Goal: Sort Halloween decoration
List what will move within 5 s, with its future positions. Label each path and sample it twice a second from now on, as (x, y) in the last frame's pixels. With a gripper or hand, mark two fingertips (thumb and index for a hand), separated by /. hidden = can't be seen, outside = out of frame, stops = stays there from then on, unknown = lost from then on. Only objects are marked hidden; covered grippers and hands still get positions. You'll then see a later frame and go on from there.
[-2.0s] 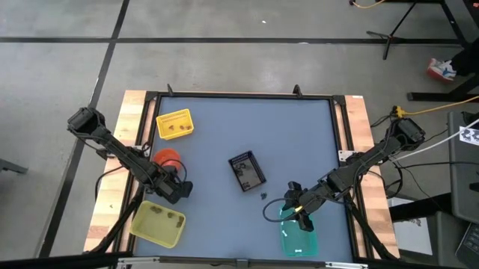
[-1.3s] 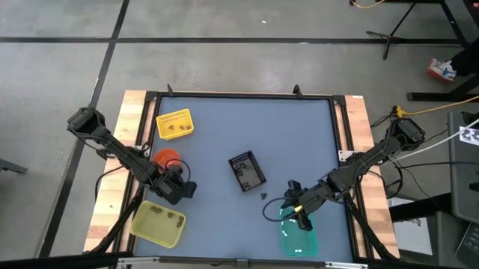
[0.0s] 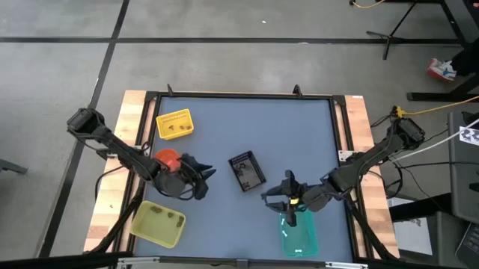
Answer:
robot's left gripper: (214, 167)/(216, 171) (221, 161)/(222, 165) (220, 160)/(222, 164) (220, 161)/(222, 165) stops
robot's right gripper: (266, 204)/(266, 195) (265, 199)/(267, 190) (265, 206)/(267, 196) (258, 199)/(264, 193) (261, 197)/(268, 193) (259, 196)/(266, 192) (259, 194)/(266, 191) (258, 197)/(266, 193) (259, 198)/(266, 194) (257, 199)/(264, 195) (257, 205)/(264, 200)

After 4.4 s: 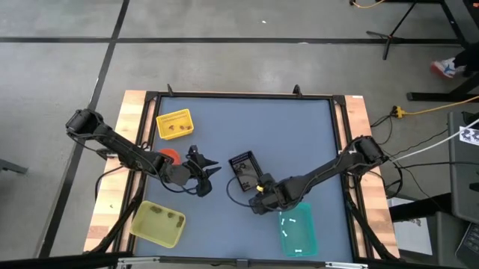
robot's right gripper: (258, 197)/(265, 193) (257, 205)/(263, 200) (258, 205)/(265, 200) (258, 203)/(265, 198) (258, 200)/(265, 196) (260, 197)/(263, 195) (261, 196)/(262, 196) (265, 197)/(265, 197) (275, 191)/(275, 191) (283, 184)/(284, 184) (273, 191)/(273, 191)

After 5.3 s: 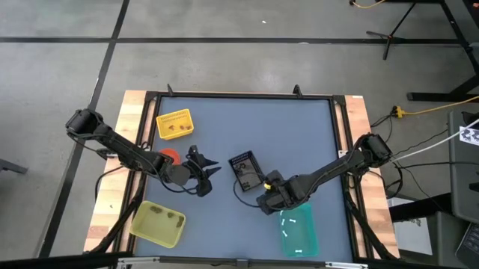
robot's right gripper: (269, 194)/(274, 191) (260, 199)/(268, 195) (267, 193)/(276, 191) (268, 191)/(277, 190) (268, 191)/(277, 190) (269, 192)/(275, 191) (270, 191)/(275, 190) (274, 190)/(279, 189) (274, 187)/(279, 186) (267, 187)/(271, 186) (264, 188)/(269, 185)

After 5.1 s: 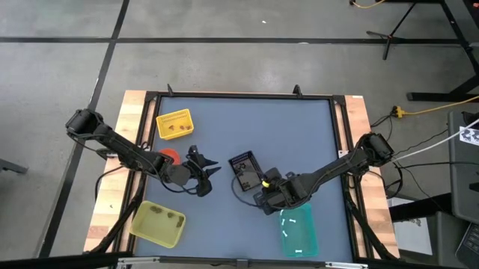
human hand: outside outside outside outside outside outside outside outside outside (101, 196)/(116, 205) (68, 148)/(66, 157)
robot's right gripper: (264, 188)/(268, 186) (251, 183)/(255, 179) (244, 172)/(247, 168) (244, 175)/(247, 171) (245, 178)/(247, 173) (244, 176)/(246, 171) (244, 171)/(246, 166) (245, 171)/(247, 166) (244, 172)/(247, 165) (244, 177)/(249, 166) (257, 162)/(263, 150)

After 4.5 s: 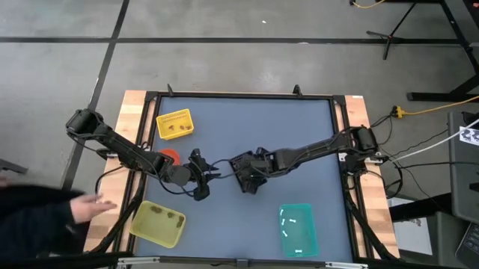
human hand: (101, 196)/(116, 205) (67, 141)/(65, 149) (45, 39)/(46, 45) (22, 4)/(22, 10) outside outside outside outside outside outside outside
robot's left gripper: (220, 170)/(221, 175) (221, 170)/(222, 174) (226, 169)/(226, 174) (206, 178)/(206, 187) (181, 183)/(180, 192) (178, 185)/(176, 194) (179, 187)/(176, 195) (179, 188)/(177, 195) (179, 189)/(178, 194) (180, 190)/(179, 196) (186, 191)/(186, 197)
robot's right gripper: (244, 177)/(249, 166) (258, 161)/(264, 149) (271, 166)/(276, 153) (276, 166)/(281, 153) stops

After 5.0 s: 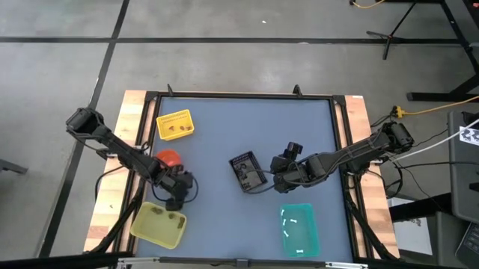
small black spider decoration: hidden hidden (234, 162) (238, 164) (242, 168) (244, 174) stops
robot's left gripper: (186, 191)/(186, 197) (207, 186)/(208, 191) (229, 163)/(230, 168) (239, 162)/(241, 167) (245, 160)/(247, 167) (245, 154)/(247, 162) (221, 130)/(223, 138) (187, 118)/(187, 120) (175, 123)/(175, 123) (179, 129)/(179, 129) (184, 135)/(184, 135)
robot's right gripper: (274, 169)/(279, 156) (274, 169)/(279, 156) (273, 169)/(278, 156) (273, 169)/(278, 156) (273, 169)/(278, 156) (273, 169)/(278, 156) (275, 162)/(277, 154) (293, 144)/(294, 143) (304, 141)/(304, 141) (306, 147)/(306, 147) (300, 155)/(300, 154)

